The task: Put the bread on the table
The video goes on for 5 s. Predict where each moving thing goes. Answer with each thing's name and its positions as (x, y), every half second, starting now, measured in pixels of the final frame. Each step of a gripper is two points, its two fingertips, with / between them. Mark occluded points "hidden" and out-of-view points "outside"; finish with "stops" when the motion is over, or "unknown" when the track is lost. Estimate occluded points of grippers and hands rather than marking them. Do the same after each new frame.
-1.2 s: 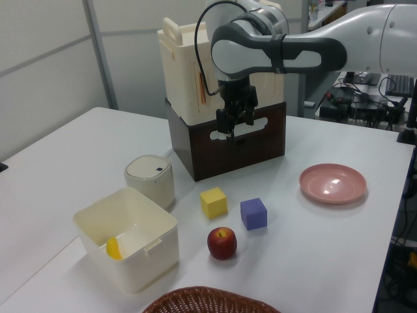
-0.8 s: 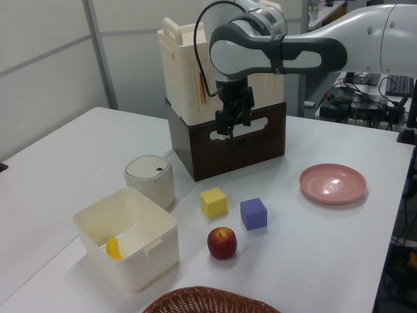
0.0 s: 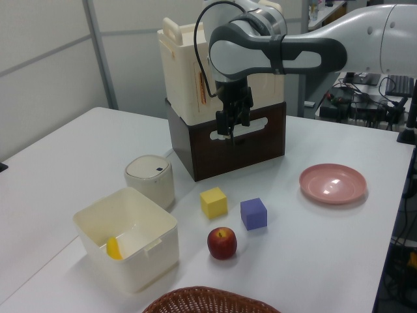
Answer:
gripper: (246, 127)/(231, 145) (245, 127)/(232, 145) (245, 127)/(232, 145) (244, 134)/(231, 152) (224, 159)/(215, 180) (204, 212)/(199, 238) (193, 276)/(184, 312) outside outside outside (175, 293)/(174, 295)

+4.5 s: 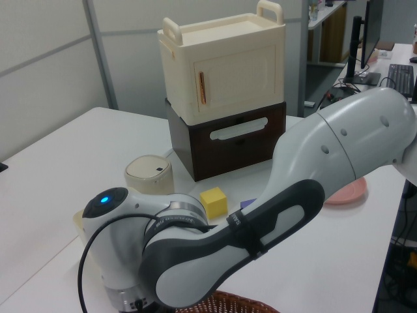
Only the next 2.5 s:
bread roll: hidden (187, 288) (215, 222) (255, 215) (304, 253) (331, 265)
purple cube: (253, 214) (253, 214) (253, 214) (251, 208) (249, 202) (249, 202)
gripper: outside (175, 293)/(174, 295) (210, 200)/(209, 201) (243, 164)/(239, 168) (263, 133)/(248, 149) (262, 125)/(247, 140)

